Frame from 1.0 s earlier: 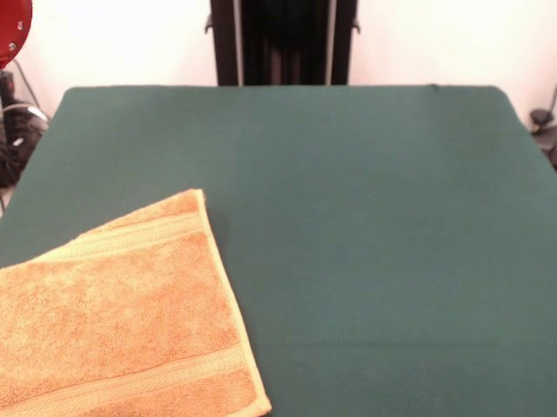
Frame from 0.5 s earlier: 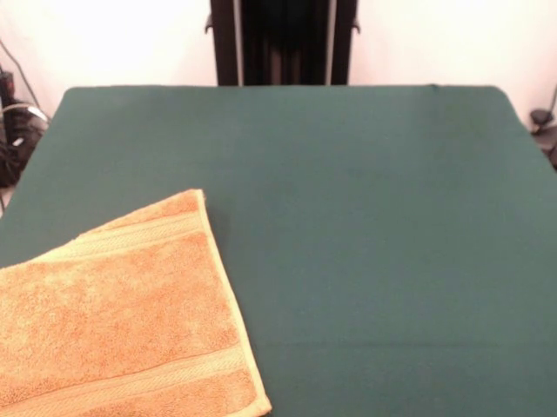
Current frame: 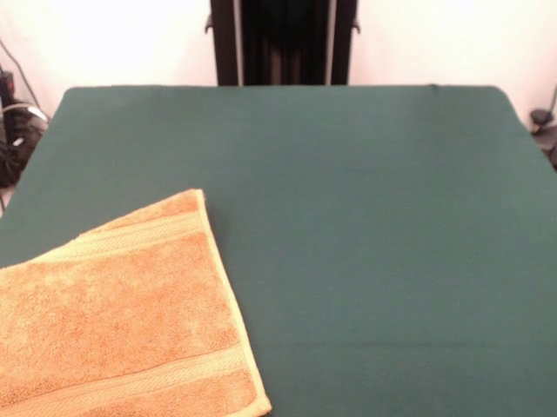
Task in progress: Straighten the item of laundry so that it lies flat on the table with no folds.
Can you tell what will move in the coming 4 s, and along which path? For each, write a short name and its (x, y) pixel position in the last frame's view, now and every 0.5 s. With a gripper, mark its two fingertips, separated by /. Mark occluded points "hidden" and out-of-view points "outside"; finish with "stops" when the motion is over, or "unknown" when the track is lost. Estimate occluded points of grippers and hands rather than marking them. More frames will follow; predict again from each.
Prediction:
gripper: outside outside outside outside (33, 200)/outside (70, 214)/(17, 205) (83, 231)/(31, 222) (149, 264)/(101, 259) (228, 291)/(185, 289)

